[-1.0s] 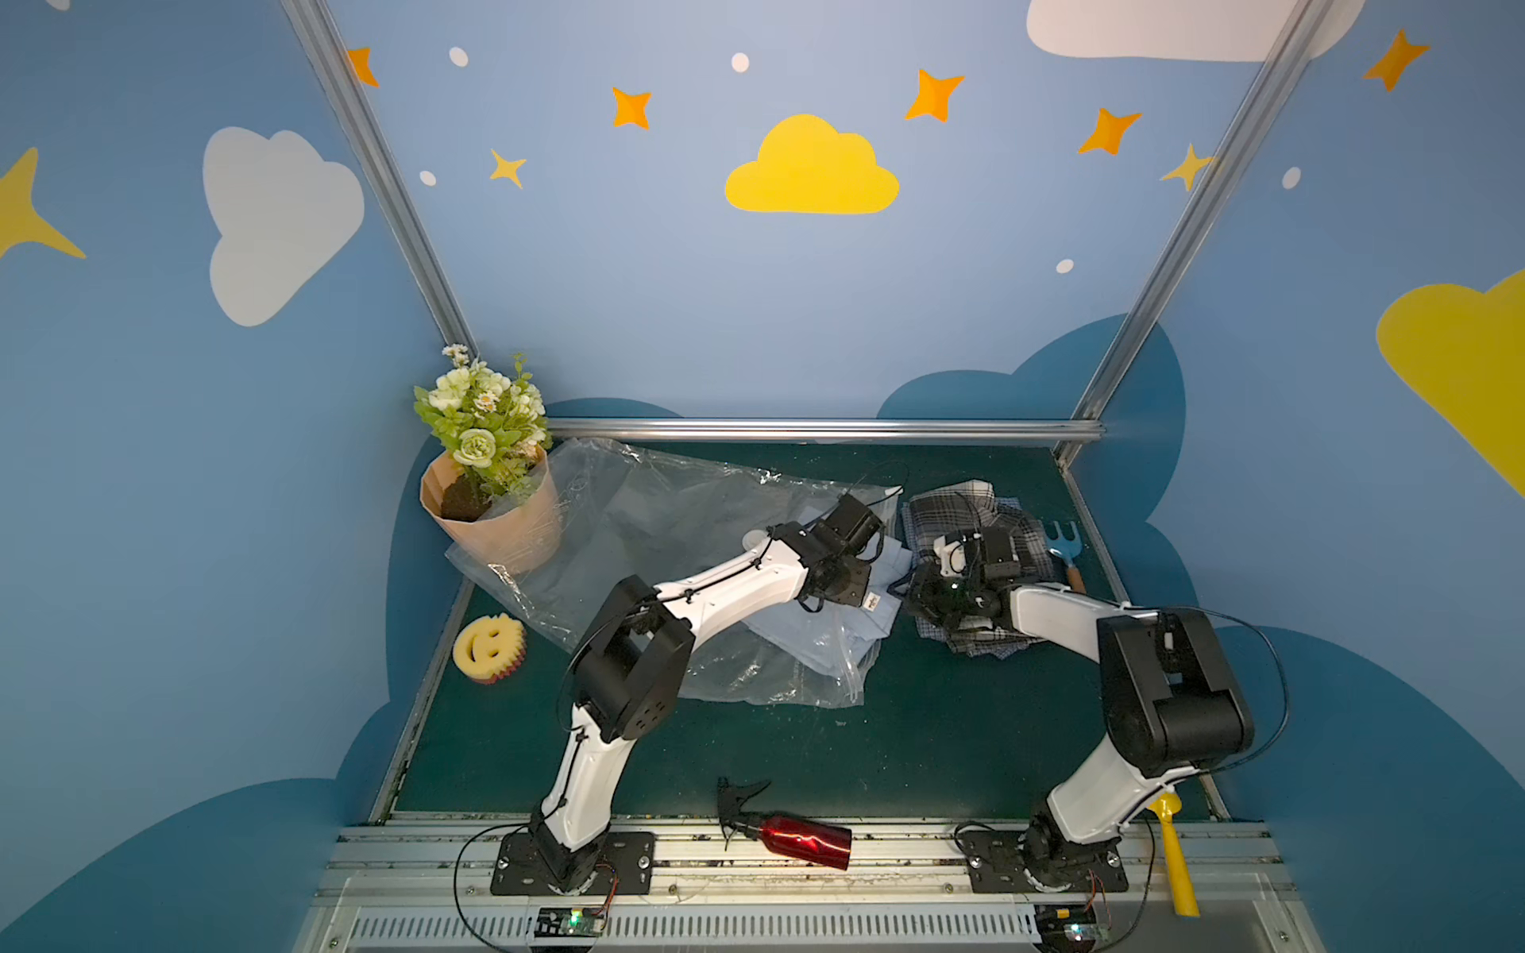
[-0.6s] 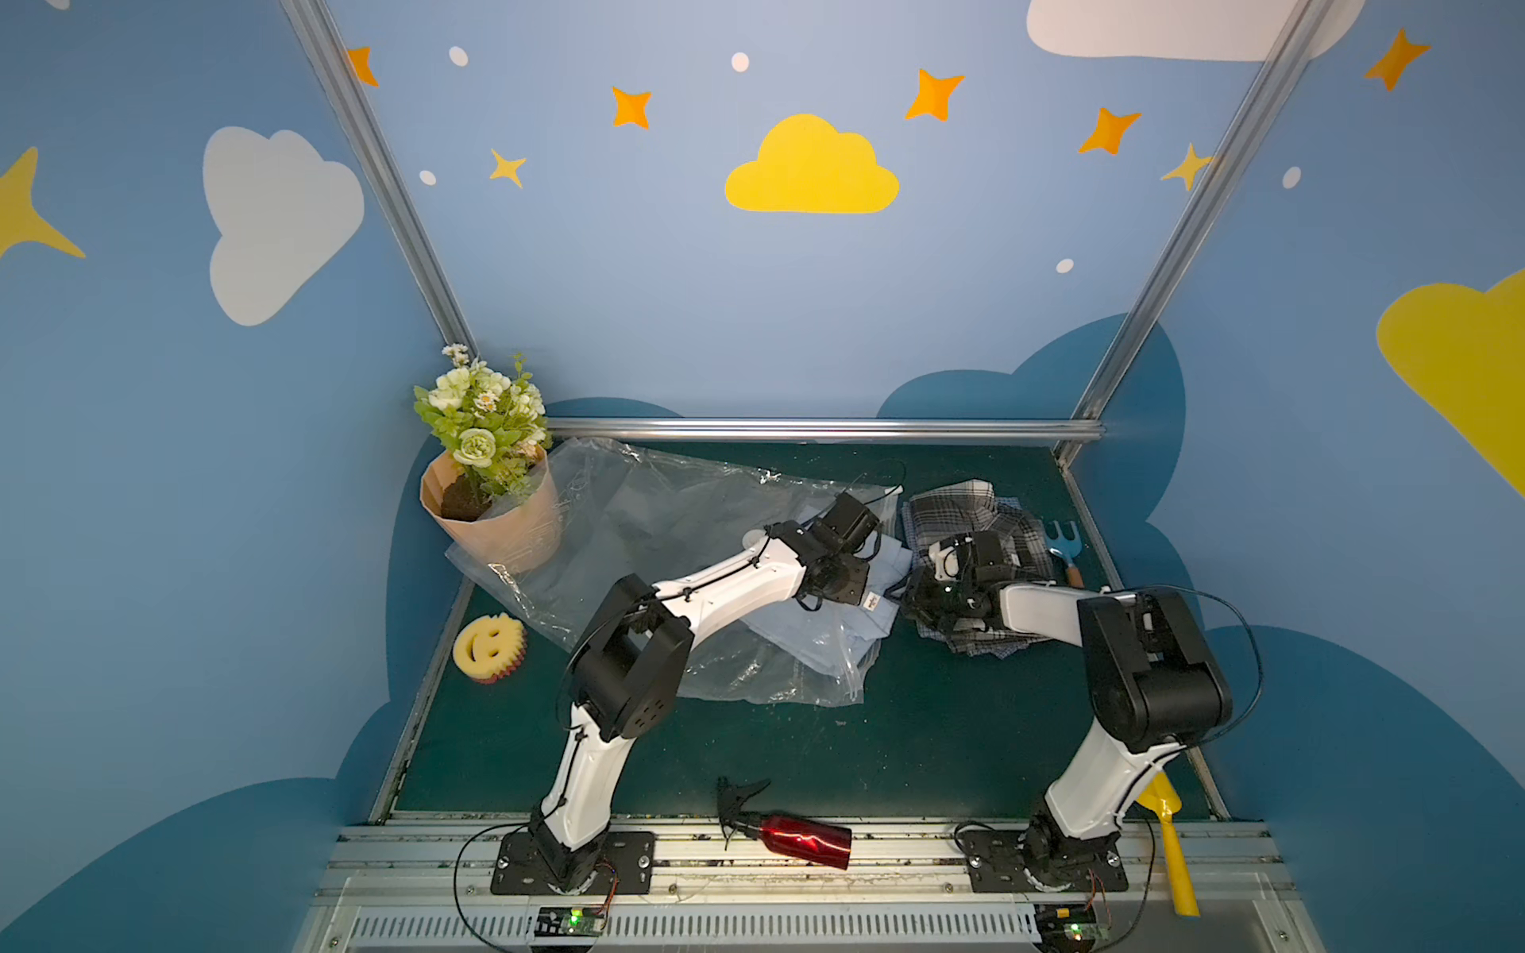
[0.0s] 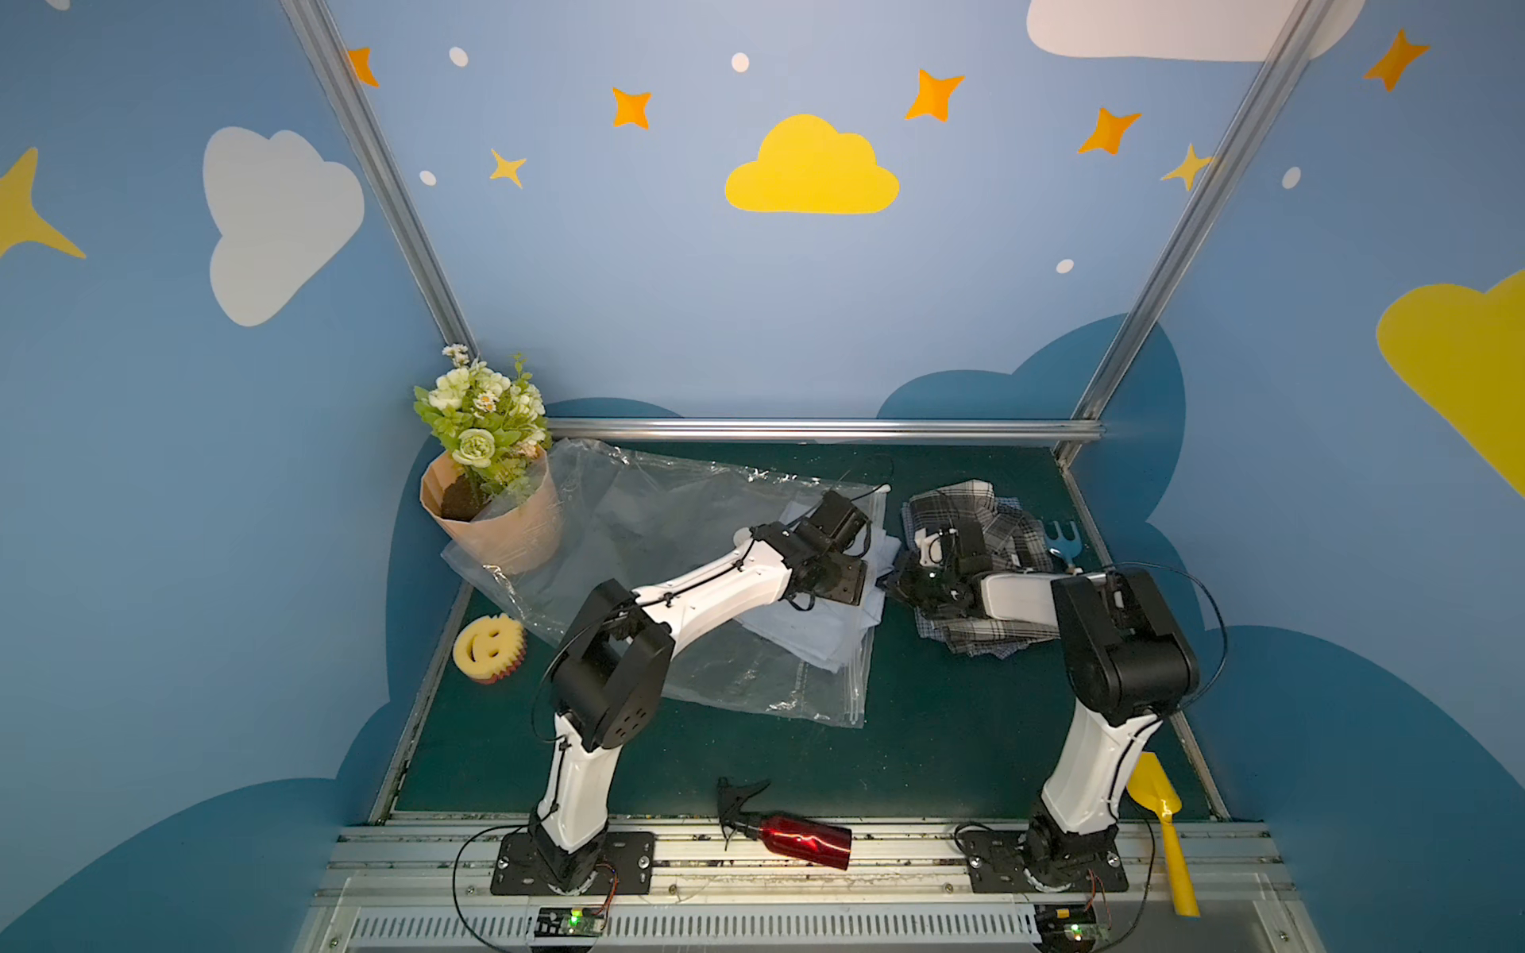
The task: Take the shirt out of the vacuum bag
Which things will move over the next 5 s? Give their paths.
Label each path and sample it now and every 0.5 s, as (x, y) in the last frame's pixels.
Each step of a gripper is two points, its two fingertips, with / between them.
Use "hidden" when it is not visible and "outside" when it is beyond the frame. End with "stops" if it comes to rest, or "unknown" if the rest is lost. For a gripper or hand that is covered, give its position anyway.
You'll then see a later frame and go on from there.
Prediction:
light blue folded shirt: (815, 588) (813, 577) (832, 577) (882, 578) (930, 583) (944, 589) (951, 591) stops
robot's left gripper: (821, 576)/(858, 583) (754, 550)/(775, 547) (731, 564)/(731, 564) (736, 561)/(736, 560) (736, 560)/(736, 559) (771, 527)/(799, 520) (889, 523)/(915, 521) (885, 550)/(909, 546) (891, 553)/(914, 550) (897, 563)/(904, 563) (909, 547)/(909, 547)
robot's right gripper: (877, 582)/(877, 582) (877, 563)/(877, 563) (897, 557)/(897, 558) (937, 542)/(937, 542) (1005, 565)/(1005, 565) (1012, 585)/(1012, 585) (1019, 587)/(1019, 587) (1015, 586)/(1015, 586) (1011, 584)/(1011, 584) stops

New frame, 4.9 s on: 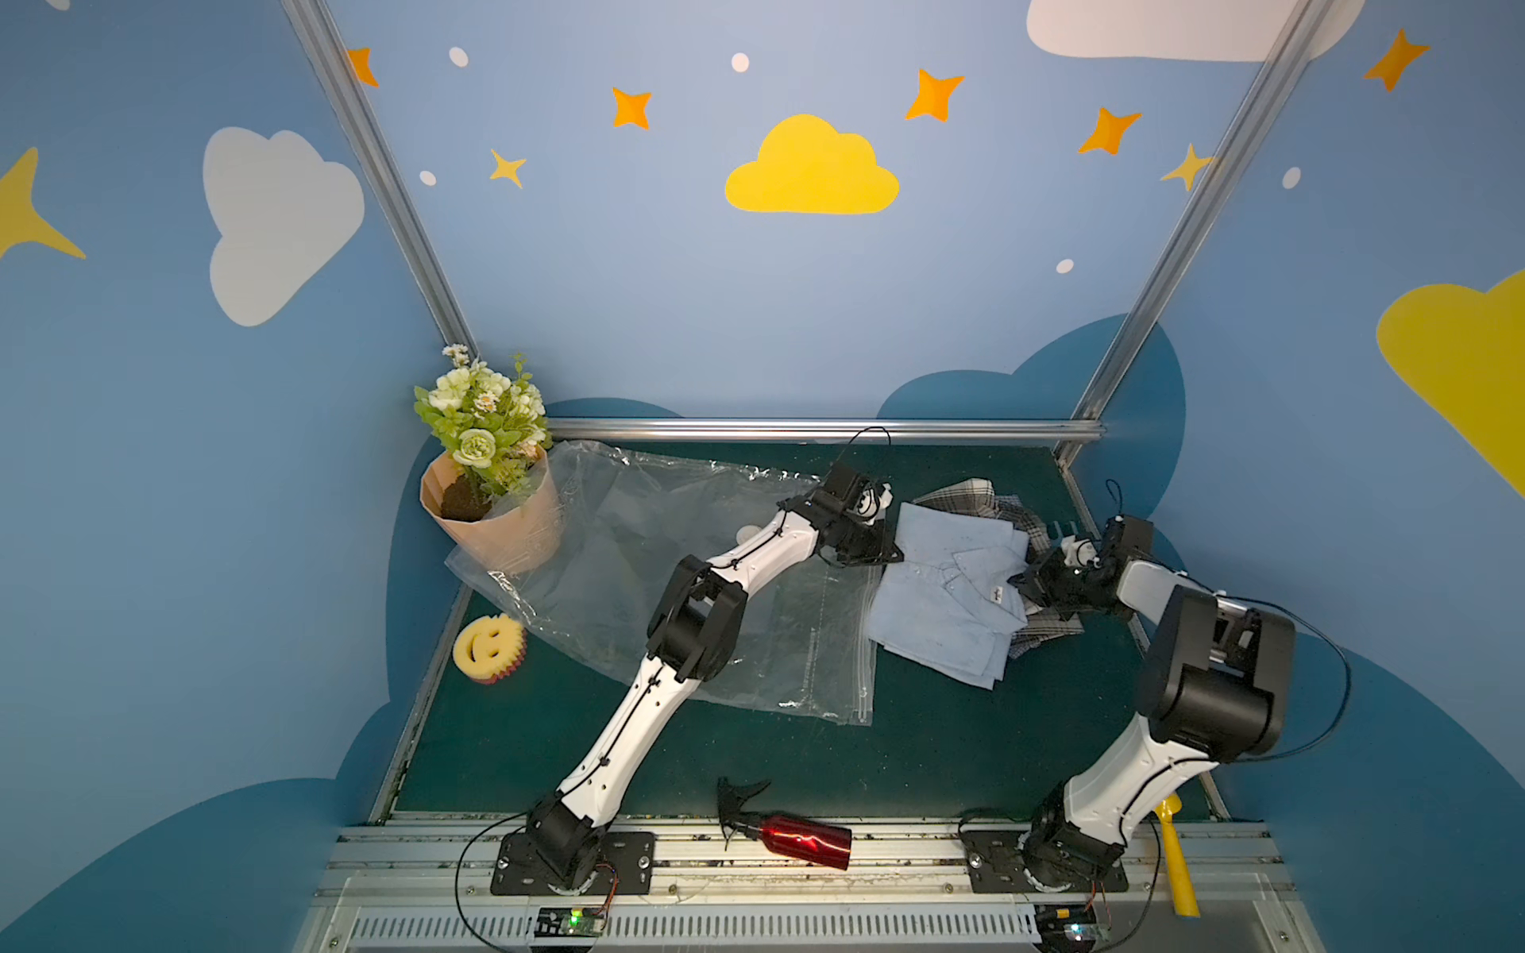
light blue folded shirt: (951, 591) (975, 565) (993, 561) stops
robot's left gripper: (902, 558)/(902, 558) (945, 527)/(945, 527) (955, 538)/(955, 538) (943, 546)/(946, 545) (926, 543)/(944, 539) (868, 472)/(897, 468) (684, 526)/(714, 510) (590, 561)/(622, 534) (568, 569)/(604, 541) (532, 586)/(573, 556) (526, 611)/(575, 578)
robot's right gripper: (1010, 580)/(1010, 580) (1026, 543)/(1026, 543) (1048, 511)/(1048, 511) (1040, 530)/(1040, 530) (1049, 508)/(1057, 517) (1031, 476)/(1037, 483) (1000, 509)/(1003, 516) (949, 493)/(954, 498) (920, 543)/(925, 548) (948, 520)/(957, 527) (1021, 555)/(1052, 569)

